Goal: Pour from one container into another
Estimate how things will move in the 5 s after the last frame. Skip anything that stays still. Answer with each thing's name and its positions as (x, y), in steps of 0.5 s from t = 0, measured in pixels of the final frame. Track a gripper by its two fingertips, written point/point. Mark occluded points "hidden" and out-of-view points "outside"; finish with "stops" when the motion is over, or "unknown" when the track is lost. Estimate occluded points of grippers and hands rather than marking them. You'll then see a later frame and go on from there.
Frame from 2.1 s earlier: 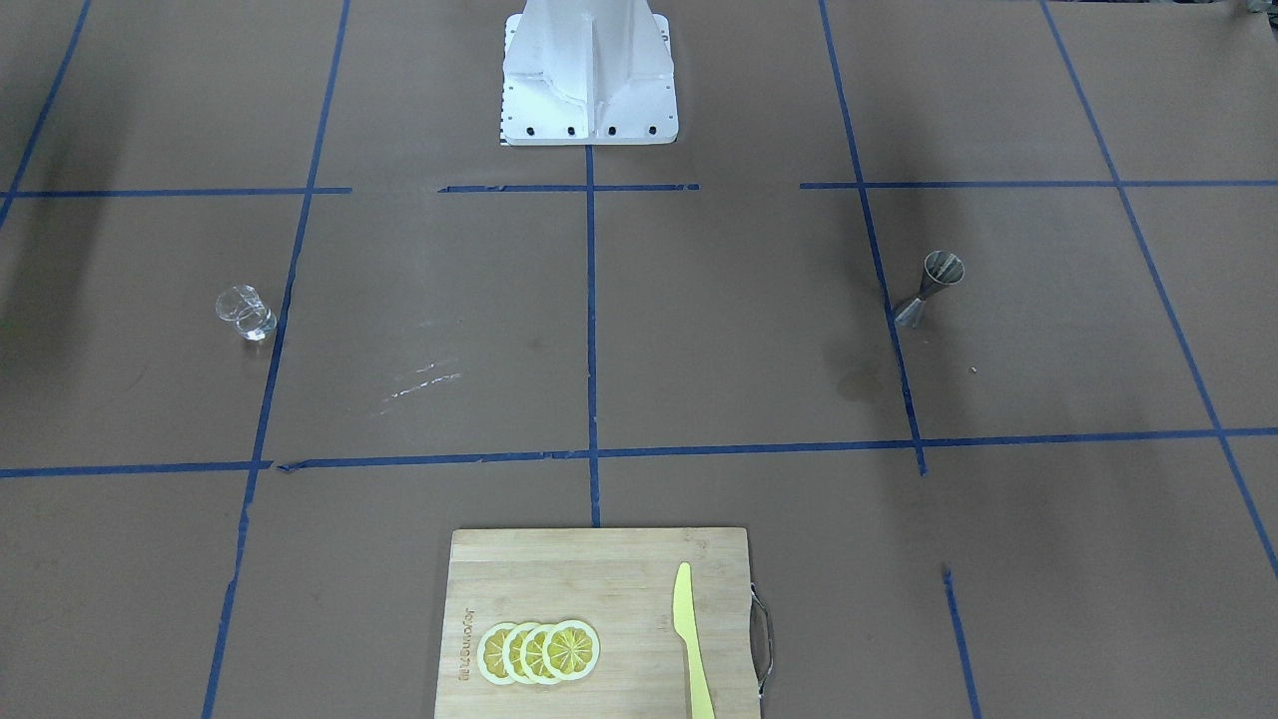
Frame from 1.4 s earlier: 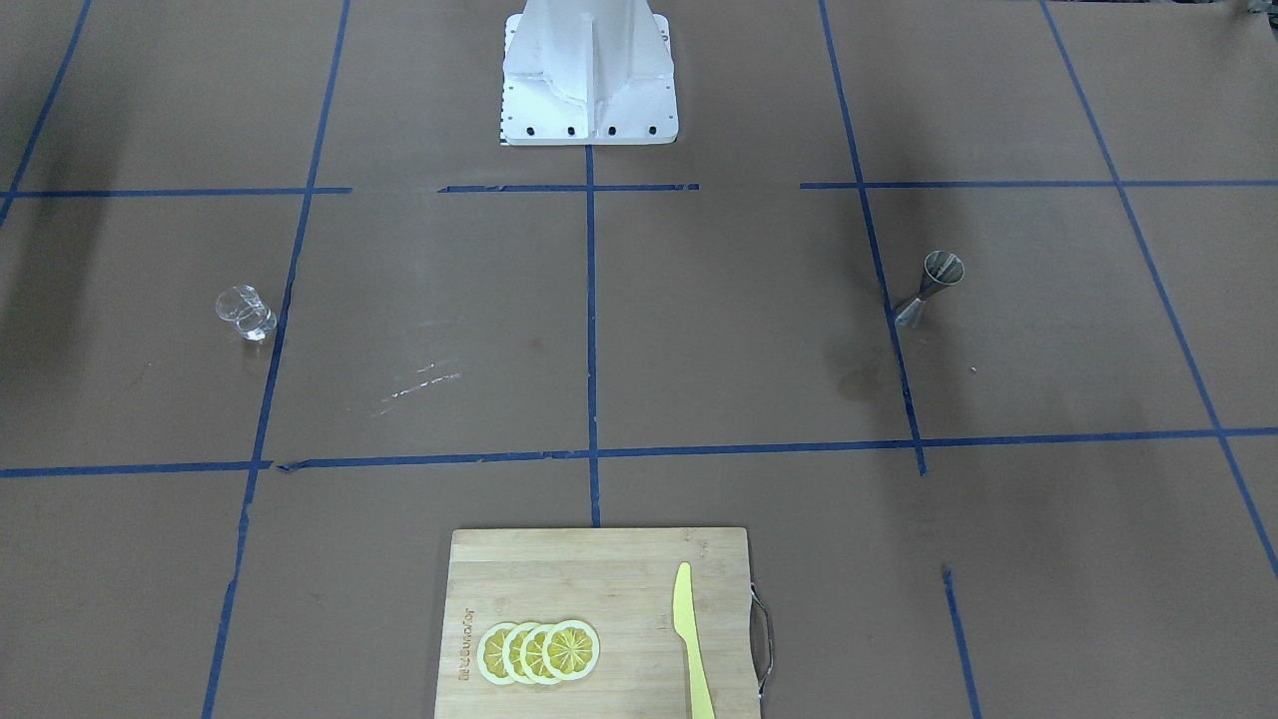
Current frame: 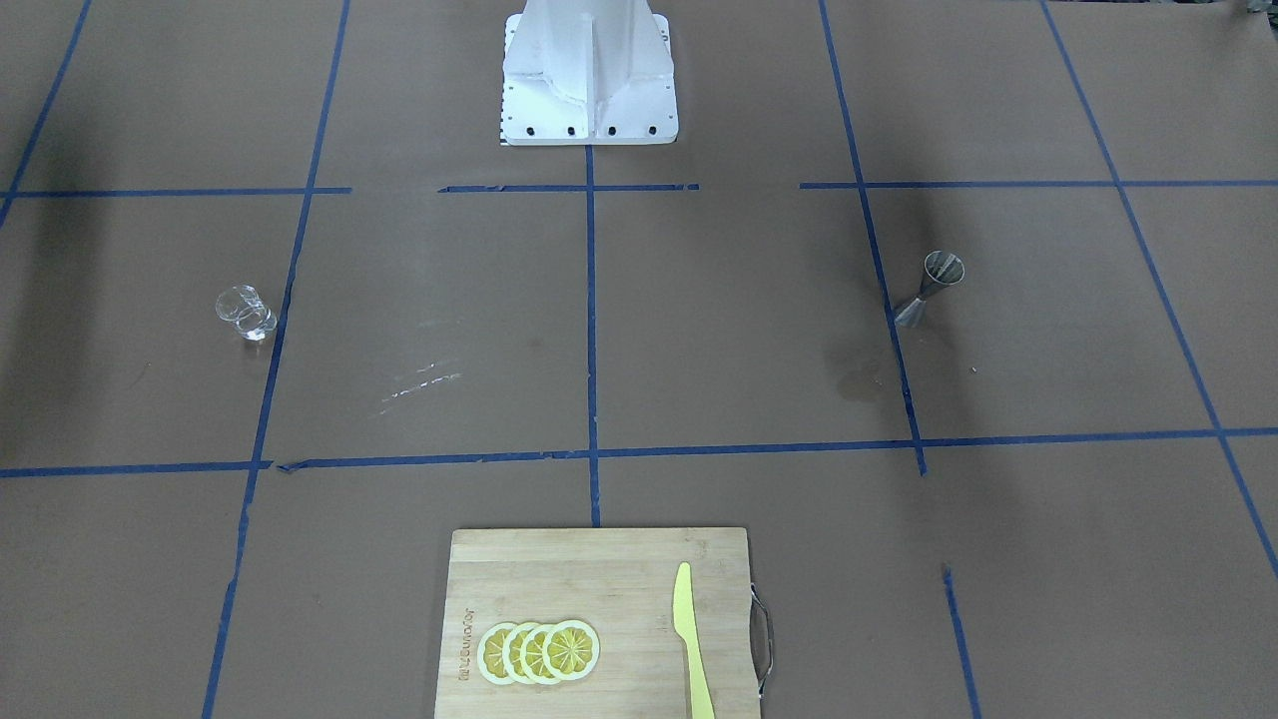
robot's left gripper: outside outside outside (1231, 290)/(1153, 254) (1080, 282)/(1012, 250) (1028, 290)/(958, 268) (998, 281)/(930, 268) (984, 276)/(919, 266) (972, 289)/(908, 281) (965, 298)/(902, 292) (955, 304)/(905, 299)

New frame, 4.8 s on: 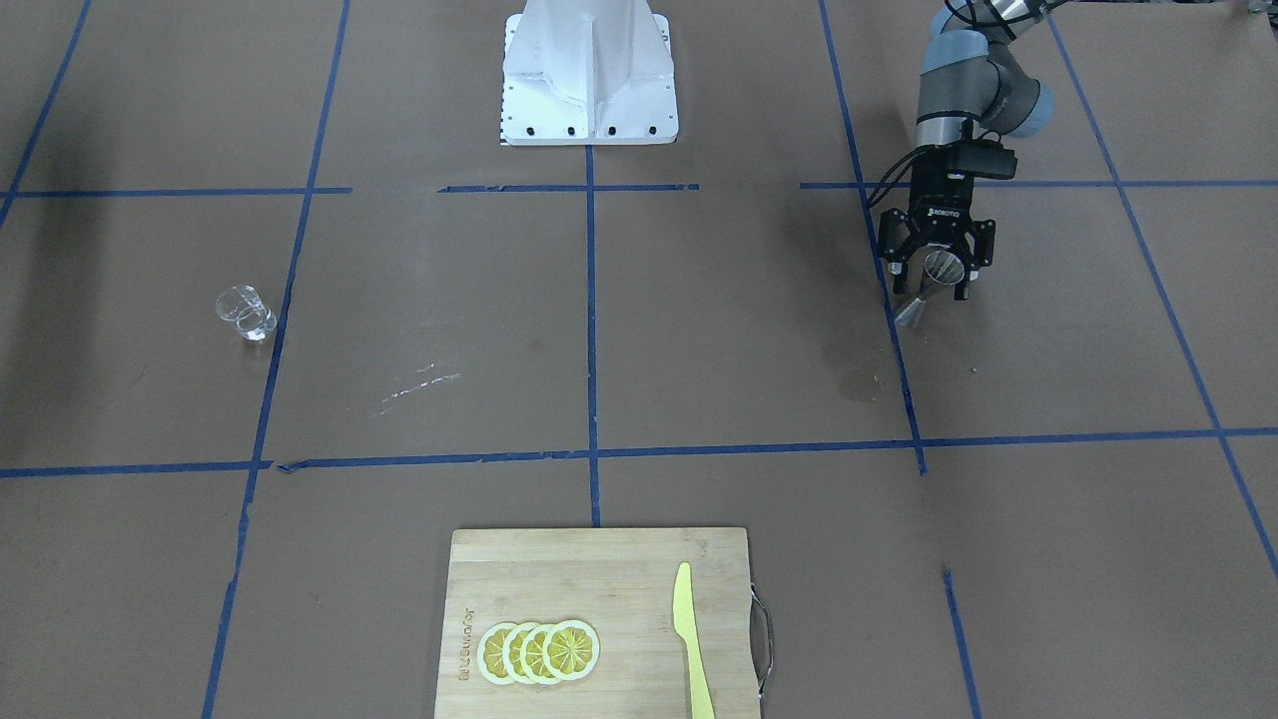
robot's left gripper: (960, 301)/(900, 295) (949, 307)/(921, 304) (948, 305)/(919, 302) (939, 301)/(911, 299) stops

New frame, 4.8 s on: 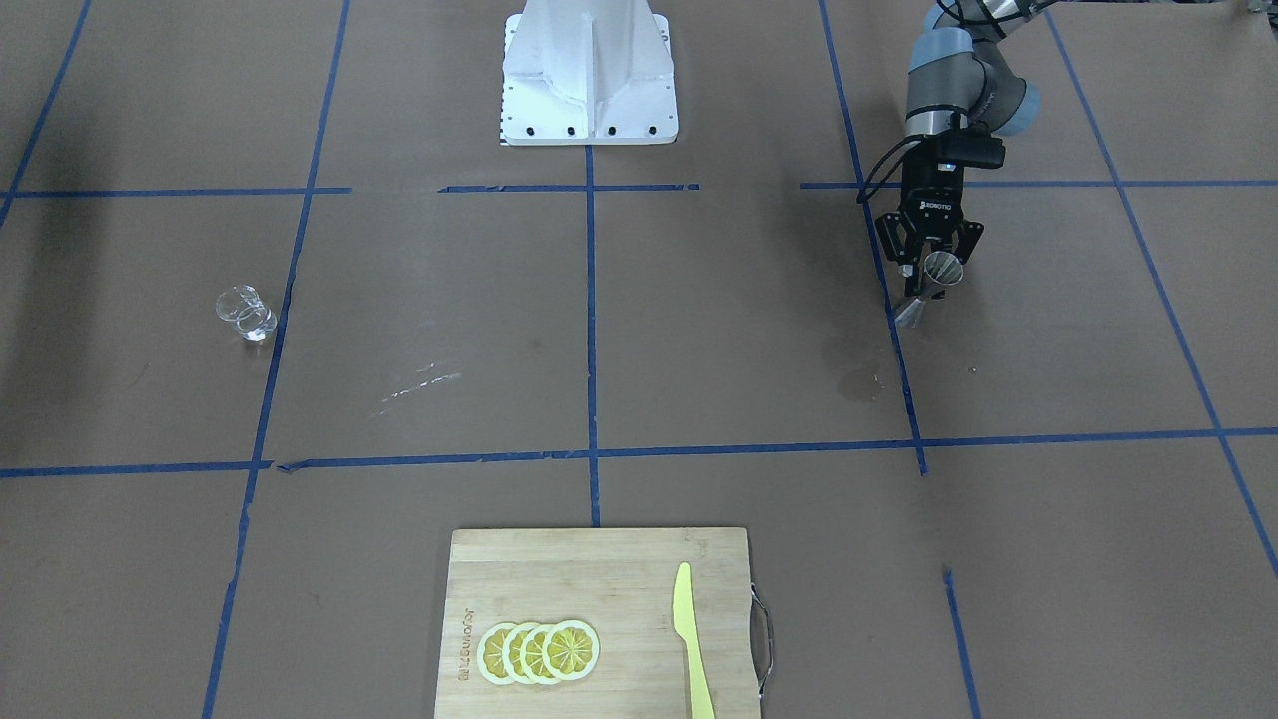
steel double-cone jigger: (929, 290) (929, 290) (929, 289) (931, 288) (932, 288) (927, 270) (906, 249) (860, 229) (805, 213) (686, 226) (637, 238)
robot's left gripper: (936, 300)/(912, 298) (936, 301)/(911, 299) (936, 302)/(911, 299) (936, 302)/(912, 300) (932, 302)/(918, 301) (931, 290)/(915, 287) (919, 267)/(903, 262) (875, 245)/(859, 239) (810, 230)/(798, 221) (689, 238)/(682, 226) (603, 273)/(597, 258)

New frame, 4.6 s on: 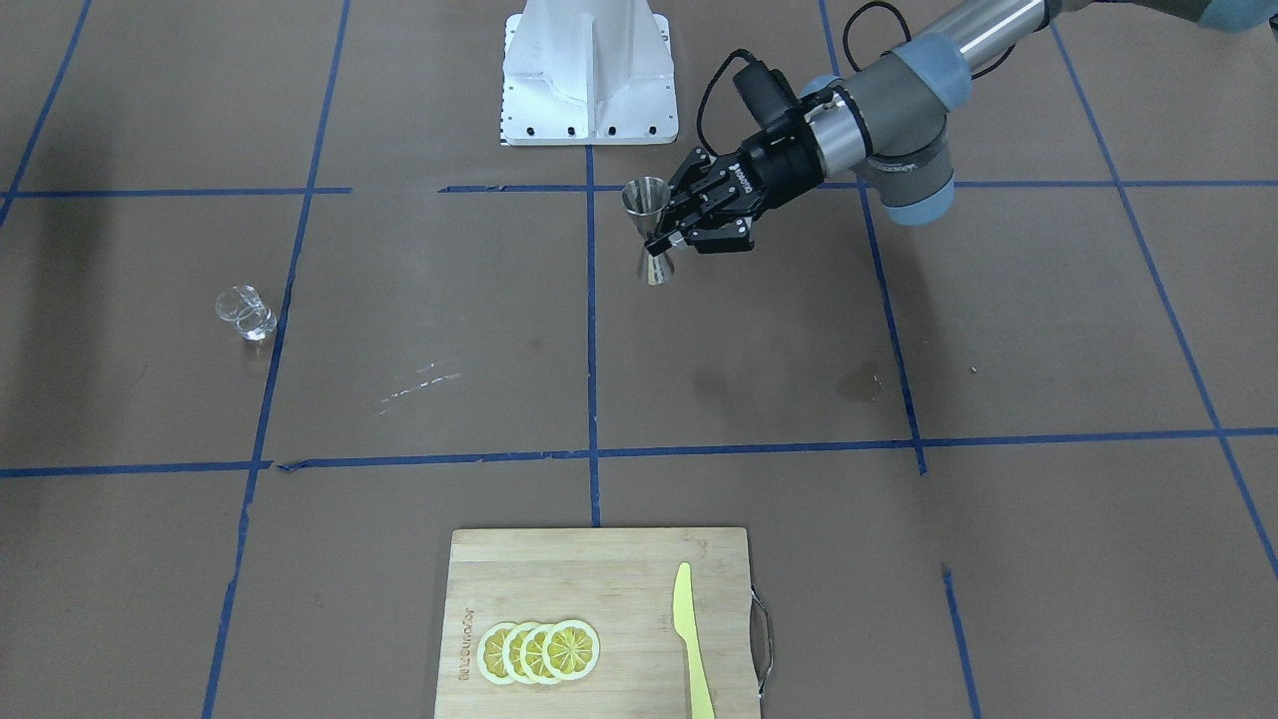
steel double-cone jigger: (651, 230) (631, 241) (611, 253) (591, 264) stops
robot's left gripper: (653, 248)/(647, 235) (595, 278)/(590, 263) (586, 284)/(581, 269) (588, 285)/(583, 271) (590, 286)/(585, 272) stops
robot's right gripper: outside outside outside (168, 297)/(82, 296) (246, 288)/(165, 284) (265, 296)/(189, 290) (266, 305)/(193, 298) (280, 315)/(209, 307) (285, 327)/(218, 319) (265, 334)/(223, 329) (263, 335)/(224, 330)

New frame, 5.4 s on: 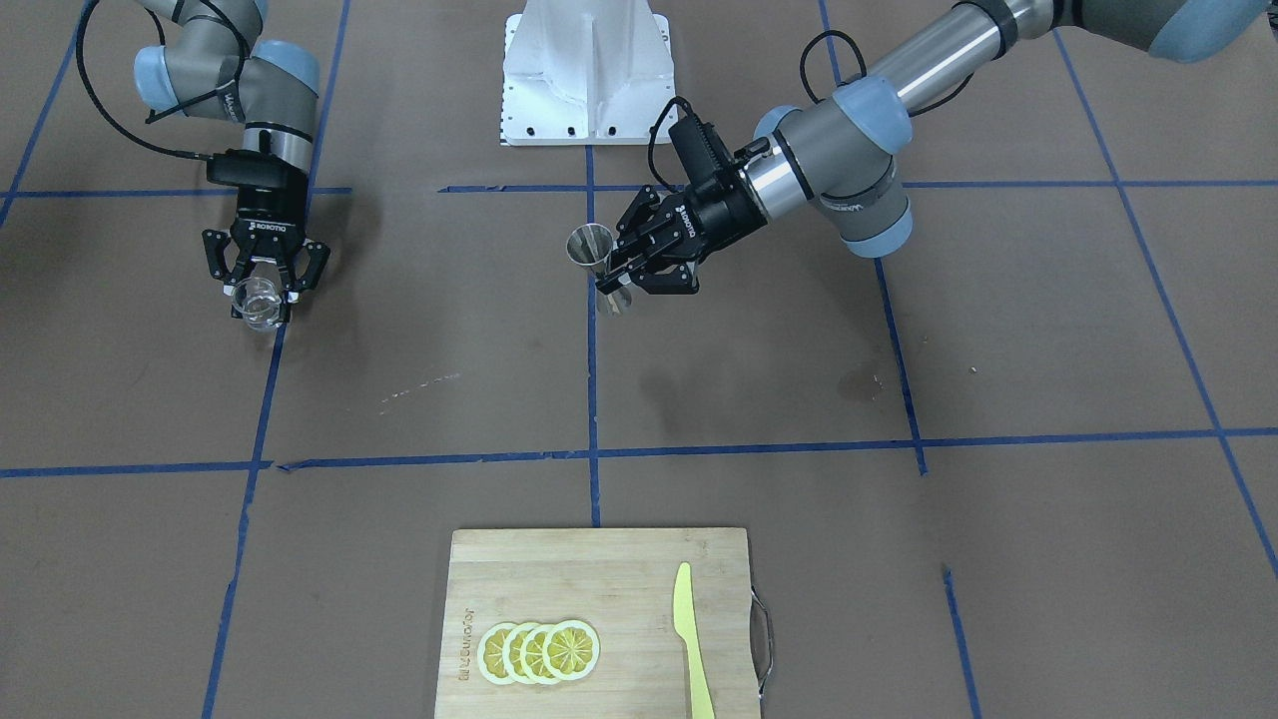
small clear glass cup: (260, 304) (287, 282) (315, 259) (361, 238) (429, 219) (467, 216) (496, 218) (510, 223) (518, 224) (525, 222) (531, 220)
robot's right gripper: (280, 327)/(239, 323) (306, 311)/(263, 312) (324, 291)/(277, 292) (385, 259)/(336, 260) (451, 241)/(402, 240) (501, 231)/(454, 226) (516, 239)/(471, 231) (525, 249)/(483, 240) (527, 252)/(488, 243) (533, 249)/(496, 239) (543, 242)/(507, 233)

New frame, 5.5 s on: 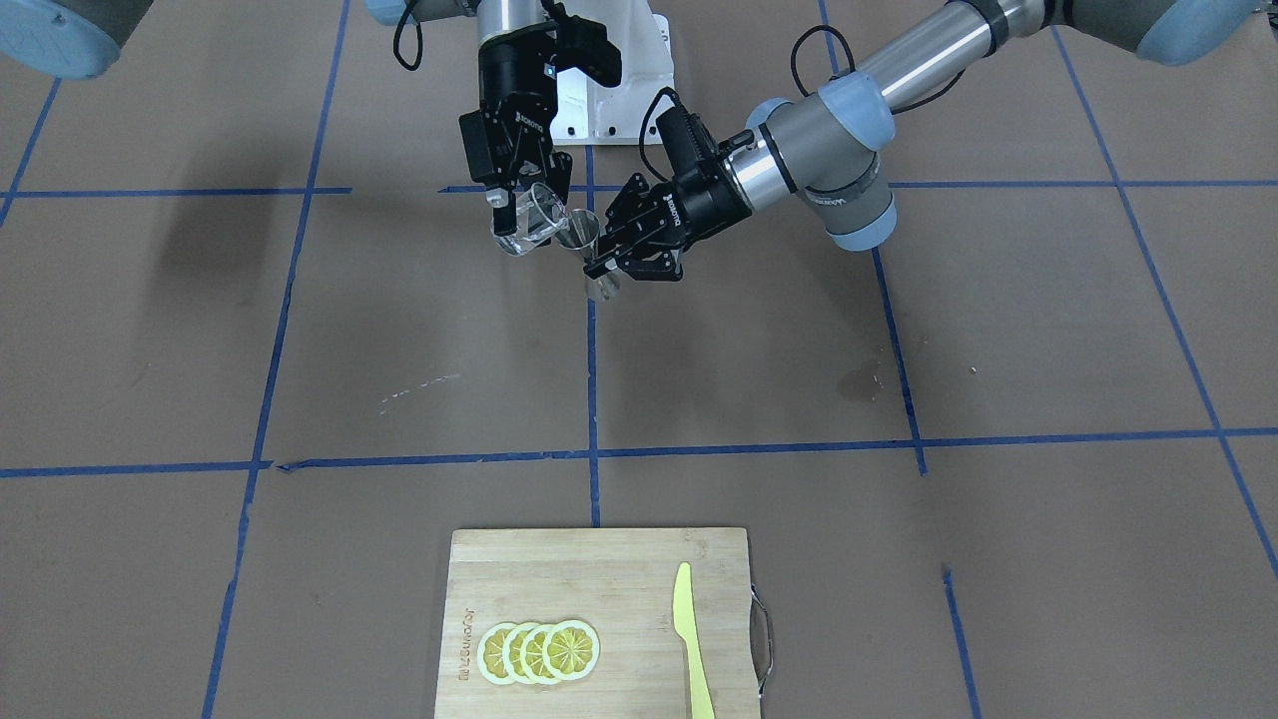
robot's right gripper: (540, 243)/(508, 233) (540, 240)/(513, 226) (539, 238)/(515, 223) (536, 238)/(514, 222) (533, 237)/(514, 220) (533, 238)/(513, 220) (532, 238)/(513, 220) (532, 239)/(513, 221) (534, 236)/(514, 218) (536, 222)/(511, 205) (544, 212)/(510, 199)

